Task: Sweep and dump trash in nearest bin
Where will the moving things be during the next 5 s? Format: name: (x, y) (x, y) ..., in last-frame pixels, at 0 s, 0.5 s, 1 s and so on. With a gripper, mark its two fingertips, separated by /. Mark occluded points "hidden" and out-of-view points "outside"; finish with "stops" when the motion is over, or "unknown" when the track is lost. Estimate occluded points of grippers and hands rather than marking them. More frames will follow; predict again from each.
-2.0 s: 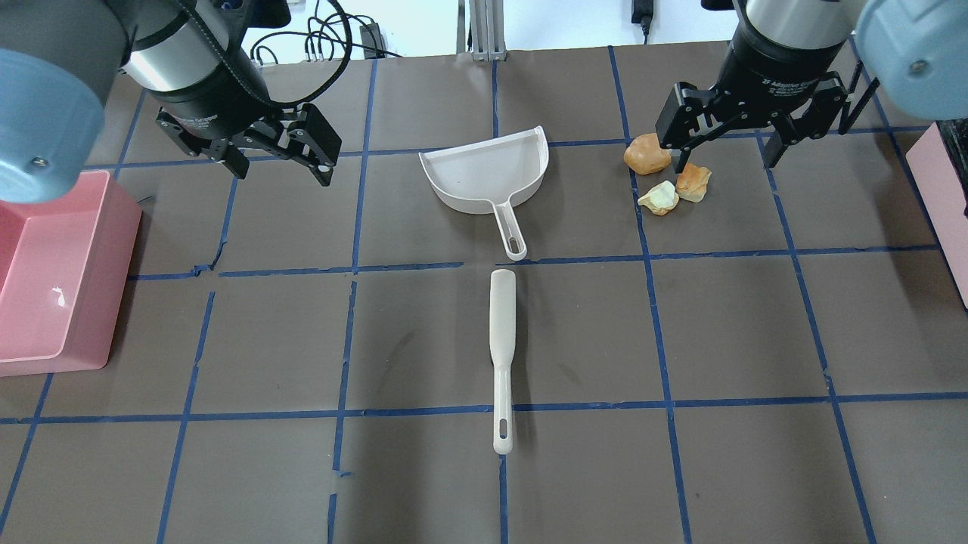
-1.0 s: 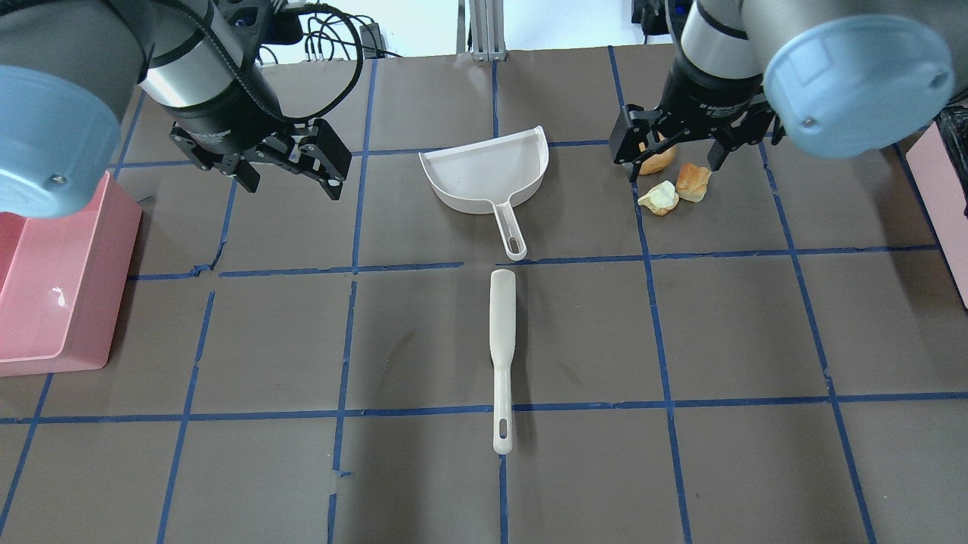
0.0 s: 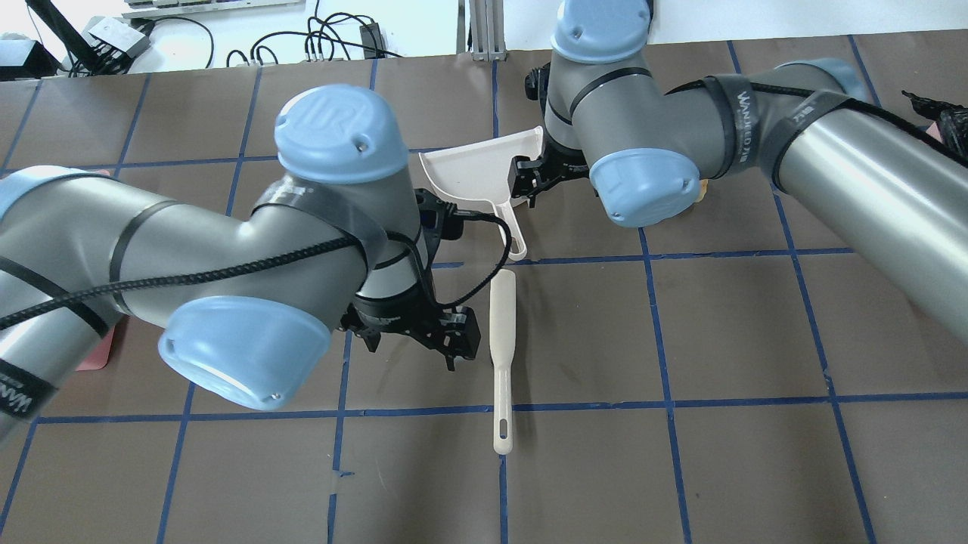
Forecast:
white hand brush: (502, 358) (502, 358) (502, 358) (502, 358) (502, 358) (502, 358) (507, 358) (499, 357) (482, 354) (421, 307) (334, 216)
robot's left gripper: (378, 343)/(449, 359) (417, 392)/(487, 406) (446, 410)/(512, 415) (469, 413)/(532, 418) (470, 415)/(530, 422) (479, 418)/(522, 423) (491, 421)/(509, 423) (490, 417)/(509, 419) (466, 421)/(485, 423) (410, 381)/(432, 381) (308, 281)/(332, 280)
robot's right gripper: (534, 203)/(594, 194) (501, 220)/(558, 212) (500, 227)/(556, 219) (501, 226)/(557, 217) (501, 226)/(557, 218) (501, 227)/(557, 218) (501, 226)/(557, 217) (501, 226)/(557, 217) (504, 226)/(559, 216) (504, 227)/(559, 216) (498, 235)/(552, 223)

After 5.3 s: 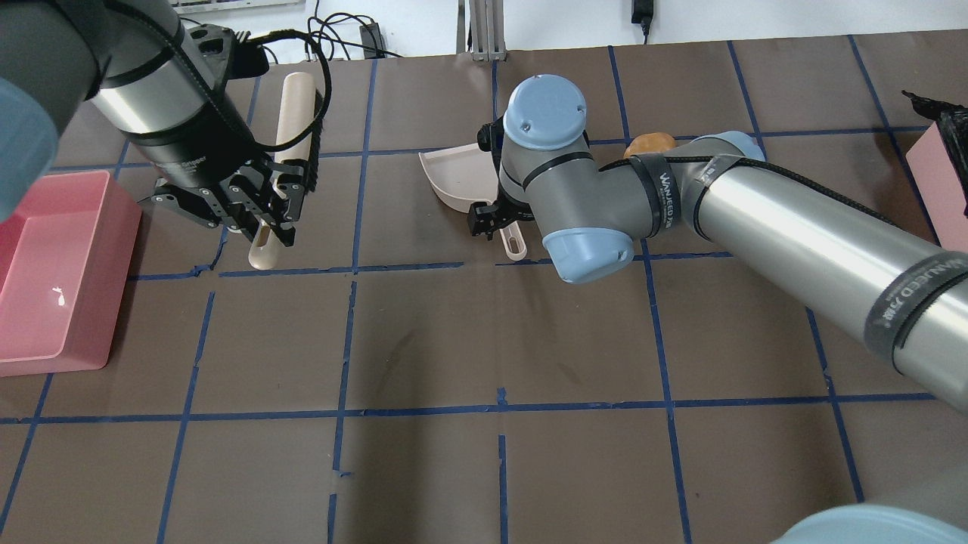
white hand brush: (286, 165) (285, 142) (290, 140) (292, 141) (292, 141) (292, 142) (292, 145) stops
white dustpan: (489, 181) (489, 181) (489, 181) (489, 181) (484, 182) (491, 170) (525, 138) (572, 96) (663, 98) (753, 111) (815, 147)
robot's left gripper: (268, 242)/(293, 240) (263, 215)/(288, 213) (271, 215)/(294, 213) (271, 215)/(295, 213) (270, 215)/(294, 213) (270, 216)/(294, 214) (271, 219)/(295, 217) stops
robot's right gripper: (490, 236)/(543, 224) (480, 249)/(531, 235) (492, 254)/(527, 245) (495, 252)/(525, 244) (498, 250)/(522, 243) (505, 241)/(524, 236) (545, 208)/(564, 203) (621, 156)/(640, 147) (734, 137)/(751, 125) (859, 143)/(869, 128) (945, 163)/(946, 146)

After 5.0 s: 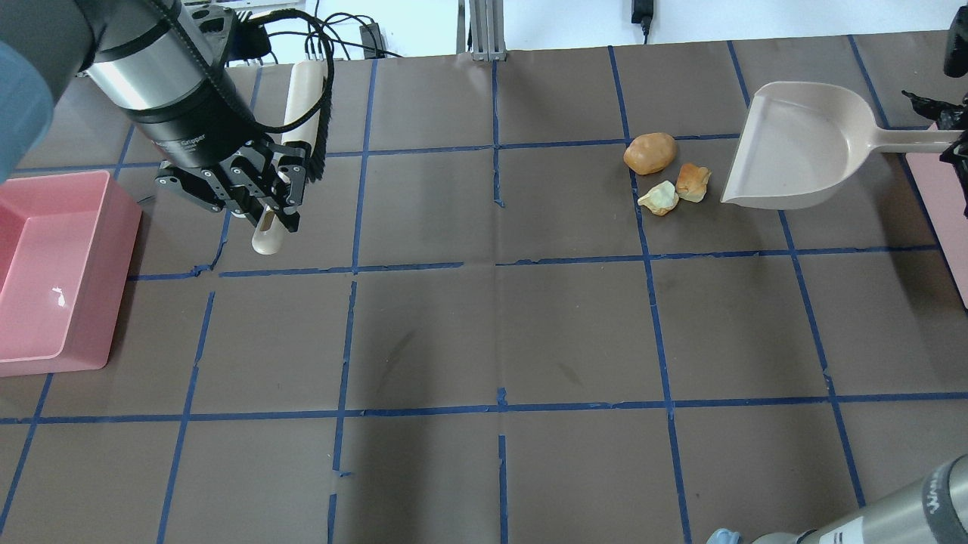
white hand brush: (293, 151) (297, 154) (326, 160) (422, 176) (550, 189) (634, 204) (655, 218) (663, 224) (660, 231) (652, 237) (653, 234)
white dustpan: (815, 147) (811, 162) (800, 174) (776, 176) (768, 178) (761, 180) stops
robot's left gripper: (271, 226)/(295, 224) (270, 228)/(294, 226) (287, 236)/(311, 235) (409, 237)/(431, 239) (536, 242)/(556, 240) (619, 263)/(637, 257) (658, 281)/(674, 273) (689, 279)/(704, 272) (689, 292)/(704, 285) stops
robot's right gripper: (943, 163)/(945, 146) (945, 164)/(941, 148) (922, 157)/(915, 140) (885, 163)/(880, 148) (879, 167)/(873, 152) (869, 166)/(864, 150) stops

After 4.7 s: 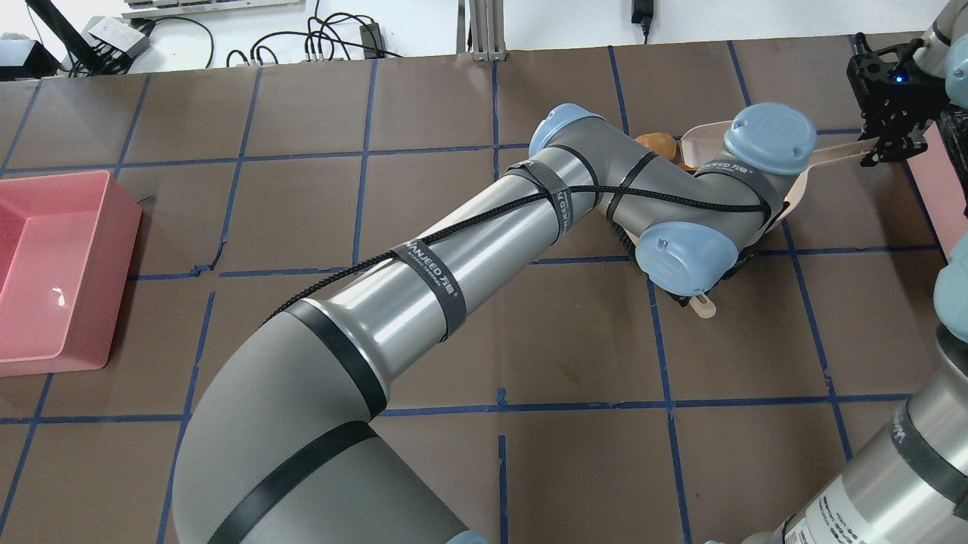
white hand brush: (650, 239) (654, 231) (656, 227) (667, 222) (698, 220) (730, 221) (743, 219) (708, 202) (657, 165) (621, 138) (626, 147)
white dustpan: (755, 180) (753, 181) (753, 181) (754, 180) (755, 179) (757, 178) (758, 178) (755, 171) (751, 165) stops
round brown bun: (652, 153) (652, 153) (653, 153) (658, 147) (664, 140) (668, 138) (669, 138) (669, 138) hidden hidden hidden
robot's left gripper: (680, 299)/(695, 293) (686, 286)/(701, 280) (689, 282)/(704, 275) (693, 277)/(708, 271) (700, 273)/(716, 271) (718, 290)/(735, 291) (714, 282)/(731, 285) (686, 266)/(704, 269) (632, 217)/(649, 217) (618, 191)/(633, 191) (619, 201)/(634, 203)

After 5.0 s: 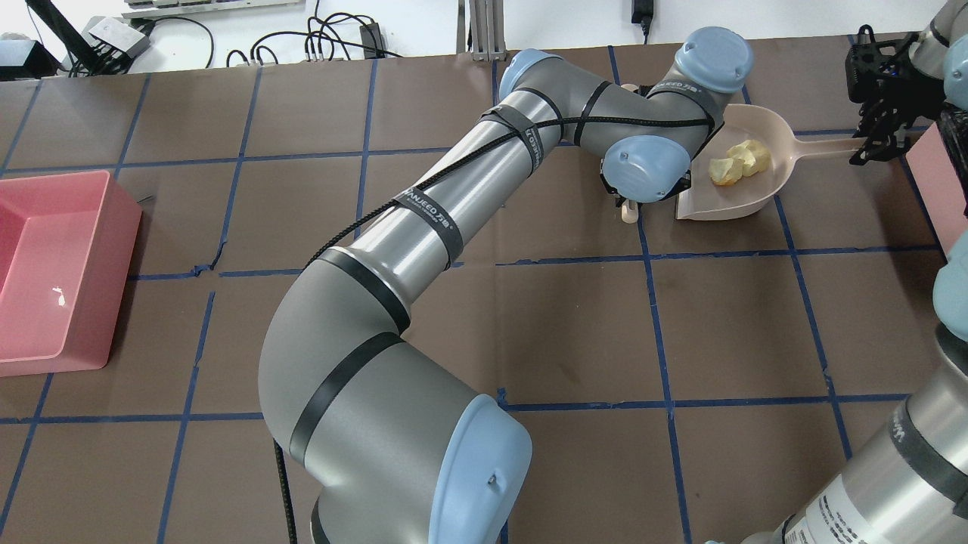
white hand brush: (625, 147) (663, 161) (693, 169) (684, 167) (631, 179) (565, 228) (508, 307) (496, 338) stops
white dustpan: (747, 160) (747, 160) (747, 160) (747, 160) (746, 159) (752, 146) (770, 123) (832, 98) (919, 92) (961, 126) hidden
round brown bun: hidden hidden hidden hidden hidden (728, 142) (747, 118) (813, 91) (909, 86) hidden hidden
pale bread chunk: (724, 172) (732, 178) (744, 184) (745, 187) (743, 186) (748, 175) (763, 154) (825, 134) (920, 131) hidden hidden
golden bread chunk: (750, 157) (754, 158) (760, 161) (762, 162) (761, 160) (768, 150) (786, 132) (854, 112) (953, 112) hidden hidden
robot's left gripper: (619, 201)/(634, 203) (638, 213)/(653, 219) (655, 220)/(669, 228) (647, 217)/(662, 226) (591, 225)/(606, 234) (517, 277)/(534, 283) (468, 369)/(487, 373) (478, 397)/(497, 398) (483, 399)/(502, 400) stops
robot's right gripper: (854, 167)/(852, 151) (854, 167)/(852, 152) (854, 167)/(853, 152) (854, 166)/(852, 151) (853, 167)/(852, 152) (849, 162)/(849, 147) (873, 153)/(874, 138) (953, 142)/(957, 125) outside outside outside

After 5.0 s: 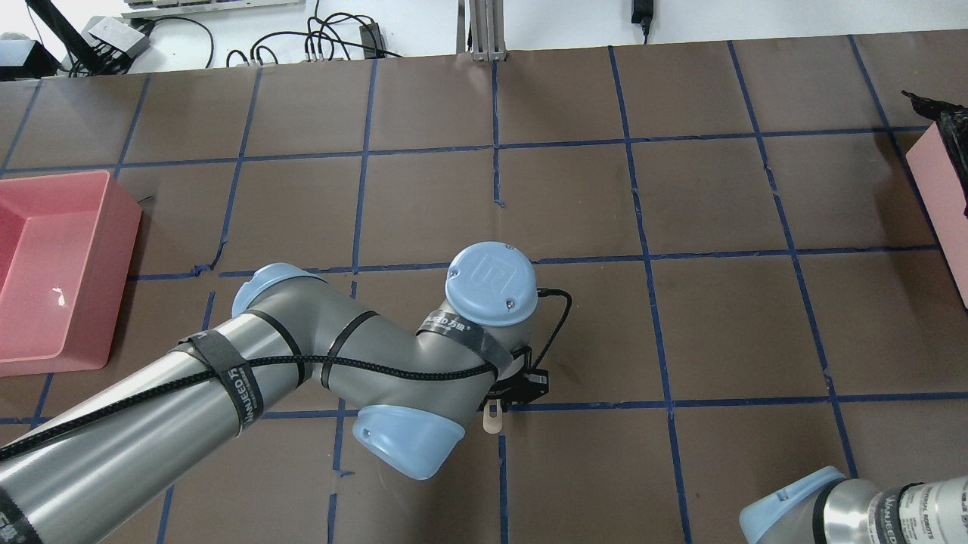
white dustpan: hidden hidden hidden hidden hidden hidden hidden hidden hidden (882, 70) (772, 63)
robot's left gripper: (484, 403)/(502, 403) (480, 404)/(502, 405) (476, 400)/(508, 401) (472, 371)/(521, 372) (429, 272)/(488, 276) (351, 195)/(423, 203) (296, 183)/(372, 192) (264, 183)/(341, 192) (249, 179)/(328, 189) (230, 177)/(310, 184) (232, 181)/(310, 186)
robot's right gripper: outside outside outside outside outside outside outside outside outside outside (870, 112)/(887, 99)

